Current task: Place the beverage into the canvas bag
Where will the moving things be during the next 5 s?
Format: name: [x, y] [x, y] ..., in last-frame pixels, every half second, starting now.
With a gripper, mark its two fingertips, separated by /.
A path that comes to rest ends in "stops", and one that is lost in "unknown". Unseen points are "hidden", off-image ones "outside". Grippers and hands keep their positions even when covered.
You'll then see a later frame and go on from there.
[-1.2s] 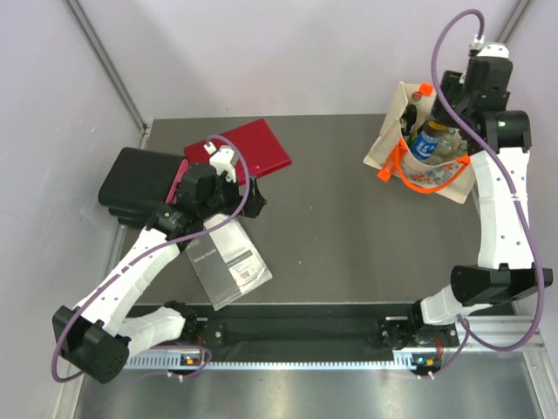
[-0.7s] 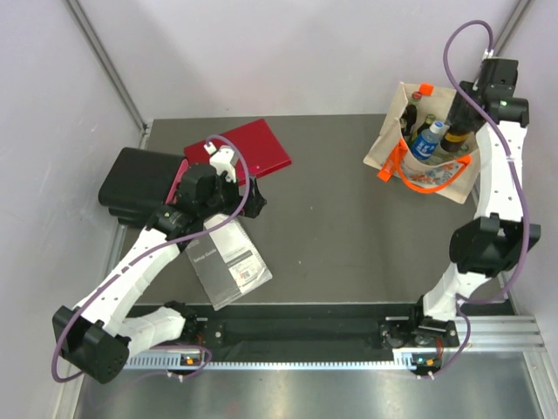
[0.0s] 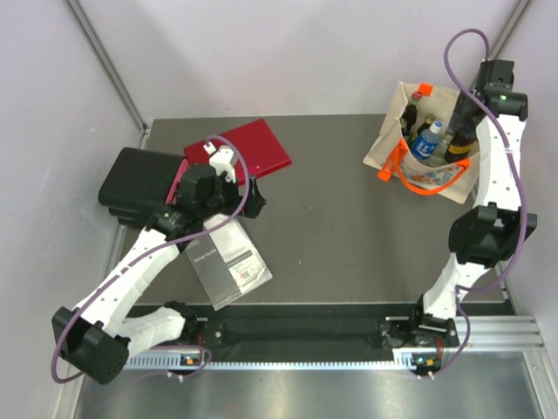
dark bottle with yellow label: [460, 145] [459, 153] [459, 155] [452, 157] [447, 160] [444, 164] [443, 165] [444, 164] stops
robot's right gripper: [457, 134]/[477, 139] [451, 148]/[472, 152] [452, 151]/[473, 155] [444, 155]/[464, 159] [443, 158]/[462, 162] [437, 163]/[456, 168] [438, 164]/[456, 169] [441, 163]/[458, 168] [439, 162]/[463, 169] [447, 145]/[477, 155] [419, 138]/[456, 145]

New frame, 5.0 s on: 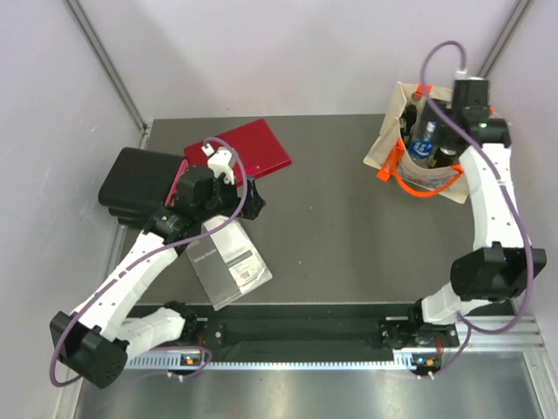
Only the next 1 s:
robot's left gripper: [237, 196]/[264, 202] [241, 192]/[267, 199] [242, 178]/[266, 187]
robot's right gripper: [419, 138]/[455, 145] [389, 164]/[426, 171] [392, 183]/[427, 188]

